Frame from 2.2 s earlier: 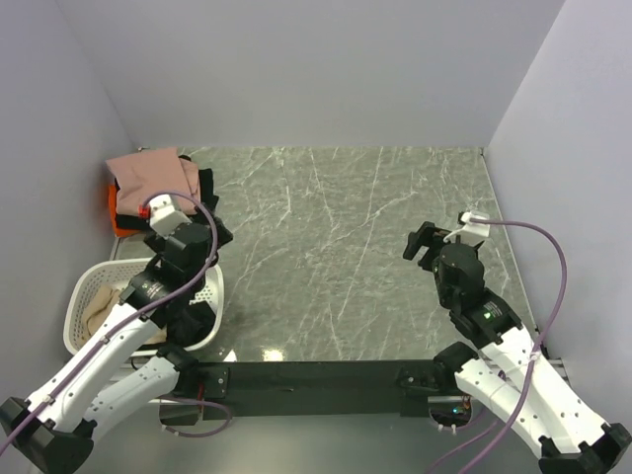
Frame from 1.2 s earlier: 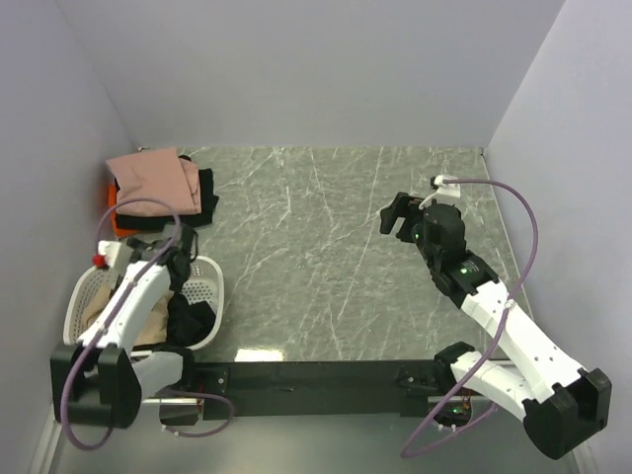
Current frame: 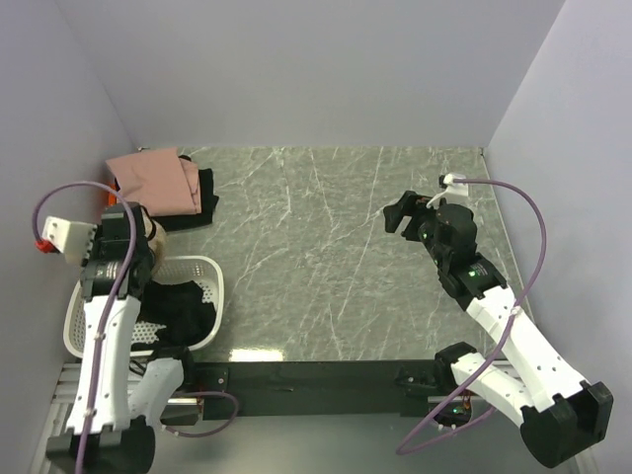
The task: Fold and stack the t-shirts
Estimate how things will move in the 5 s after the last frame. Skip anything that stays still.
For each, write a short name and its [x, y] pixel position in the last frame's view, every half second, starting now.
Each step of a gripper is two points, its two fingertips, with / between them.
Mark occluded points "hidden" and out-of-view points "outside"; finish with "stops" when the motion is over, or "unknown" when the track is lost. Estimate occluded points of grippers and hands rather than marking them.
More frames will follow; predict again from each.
tan t-shirt: [141, 249] [218, 213] [352, 194] [360, 241] [361, 252] [361, 252] [351, 253] [332, 249] [333, 244] [348, 196] [348, 246]
robot's left gripper: [113, 241]/[113, 241] [217, 168]/[217, 168] [305, 146]/[326, 147] [259, 229]/[289, 223] [355, 242]/[382, 247] [371, 255]/[393, 260] [347, 241]/[347, 241] [272, 232]/[272, 232] [264, 243]/[264, 243] [245, 193]/[246, 193] [231, 244]/[251, 237]
robot's right gripper: [386, 207]/[414, 212] [394, 209]/[422, 215] [425, 212]/[455, 224] [410, 226]/[438, 236] [439, 229]/[464, 247] [454, 229]/[477, 249] [448, 233]/[468, 248] [383, 246]/[404, 253] [383, 251]/[393, 255] [433, 166]/[433, 166] [413, 238]/[432, 246]

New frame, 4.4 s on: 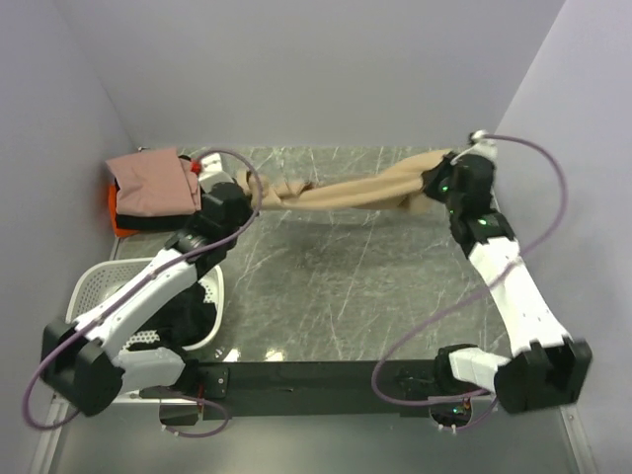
tan t-shirt: [348, 189] [348, 242] [348, 246] [348, 246] [346, 246] [334, 251] stops
robot's left gripper: [246, 199]/[247, 198] [229, 247]/[248, 239] [281, 254]/[297, 253] [280, 262]/[295, 261] [278, 252]/[278, 252] [215, 225]/[215, 225] [216, 233]/[216, 233] stops
robot's right gripper: [424, 175]/[424, 175] [413, 238]/[432, 245] [404, 234]/[422, 241] [401, 235]/[419, 241] [401, 238]/[419, 245] [408, 229]/[426, 237] [402, 193]/[419, 200] [390, 190]/[405, 195] [387, 191]/[402, 195] [386, 194]/[400, 197] [389, 194]/[389, 194]

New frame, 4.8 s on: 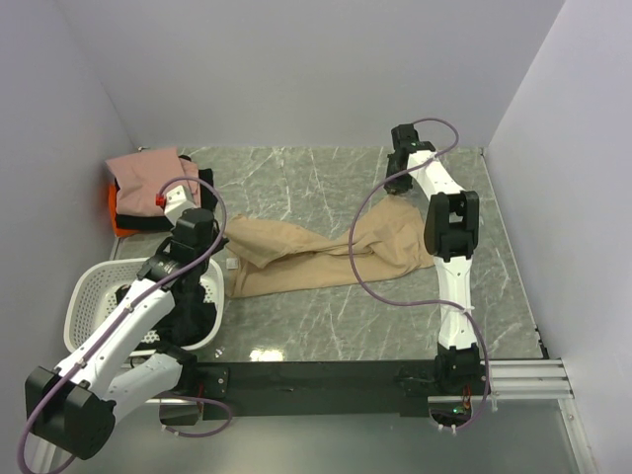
tan t-shirt: [334, 252] [334, 248] [334, 244] [347, 259] [368, 287] [366, 269] [343, 174] [344, 181] [359, 276] [350, 251] [340, 220]
robot's left gripper: [216, 231]/[216, 231] [216, 231]/[216, 231] [210, 208]/[210, 208] [194, 165]/[194, 165] [139, 168]/[139, 168] [224, 102]/[224, 102] [200, 35]/[200, 35] [154, 87]/[154, 87] [143, 90]/[143, 90] [250, 57]/[250, 57] [211, 39]/[211, 39]
robot's right gripper: [388, 193]/[394, 194] [389, 200]/[389, 200] [426, 162]/[426, 162] [497, 153]/[497, 153] [626, 208]/[626, 208] [526, 113]/[526, 113] [517, 41]/[517, 41] [572, 120]/[572, 120] [615, 127]/[615, 127] [488, 50]/[488, 50] [520, 55]/[520, 55]

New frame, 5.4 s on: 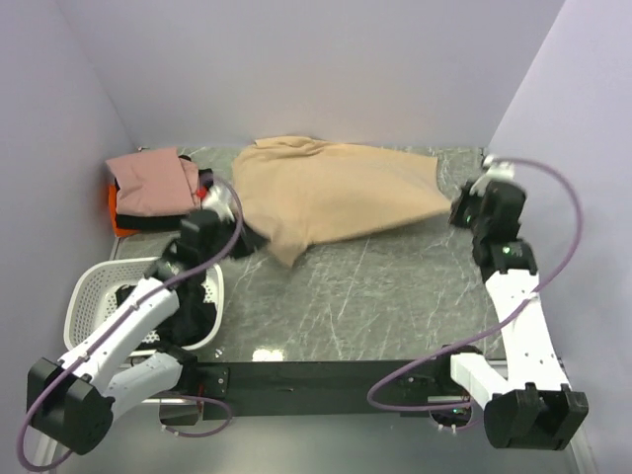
tan t-shirt: [331, 194] [342, 236] [347, 239] [353, 246] [352, 248] [352, 248] [352, 245] [352, 240] stops
robot's left gripper: [269, 238]/[269, 238] [261, 285]/[261, 285] [270, 315]/[281, 316] [269, 266]/[289, 264] [288, 255]/[308, 251] [299, 260]/[319, 258] [295, 252]/[314, 248] [299, 240]/[316, 235] [298, 222]/[316, 217] [308, 254]/[327, 252] [314, 266]/[332, 264]
robot's right gripper: [455, 203]/[455, 203] [469, 230]/[469, 230] [489, 240]/[500, 247] [475, 225]/[490, 234] [421, 234]/[435, 239] [404, 220]/[415, 224] [403, 208]/[411, 212] [396, 189]/[405, 191] [407, 188]/[420, 192] [425, 231]/[439, 237] [433, 234]/[444, 239]

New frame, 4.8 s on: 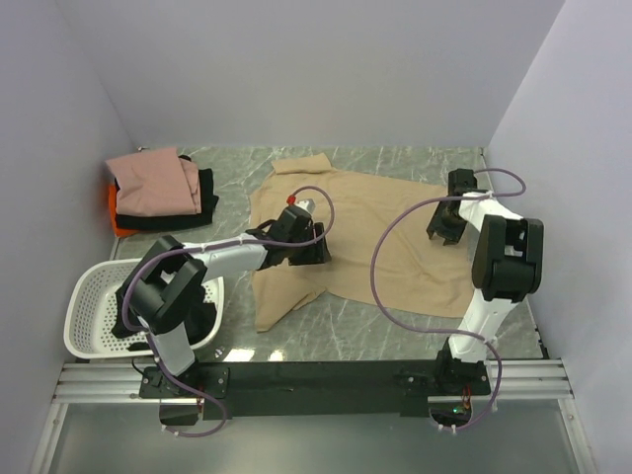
robot's left gripper: [311, 261]/[330, 259] [318, 269]/[337, 268] [320, 270]/[340, 271] [291, 305]/[309, 309] [296, 312]/[312, 316] [303, 309]/[318, 313] [303, 306]/[318, 310] [305, 310]/[305, 310] [324, 323]/[324, 323] [337, 333]/[348, 336] [297, 324]/[311, 322]
robot's right gripper: [431, 238]/[443, 243] [433, 224]/[444, 229] [429, 214]/[440, 219] [434, 205]/[446, 211] [432, 215]/[444, 221] [432, 216]/[444, 222] [432, 216]/[444, 222] [432, 217]/[444, 223] [431, 219]/[444, 225] [430, 222]/[443, 228] [423, 229]/[436, 234]

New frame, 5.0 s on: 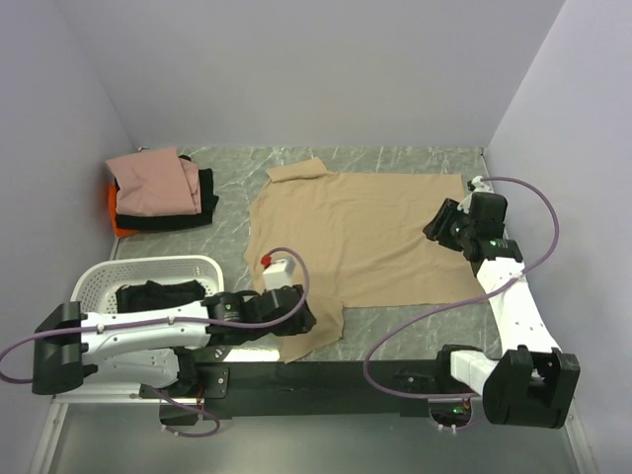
tan t-shirt: [357, 243] [357, 243] [357, 243] [357, 243] [357, 241] [358, 238] [359, 233] stops
robot's left gripper: [300, 321]/[315, 320] [275, 346]/[286, 342] [279, 357]/[290, 353] [283, 359]/[293, 355] [289, 347]/[289, 347] [287, 291]/[287, 291] [271, 252]/[271, 252] [258, 241]/[258, 241] stops
robot's right gripper: [424, 229]/[437, 234] [419, 233]/[432, 237] [420, 233]/[433, 237] [420, 233]/[433, 237] [422, 233]/[435, 237] [424, 234]/[437, 239] [431, 249]/[445, 257] [443, 263]/[457, 275] [471, 271]/[484, 290] [465, 281]/[475, 300] [466, 291]/[470, 299]

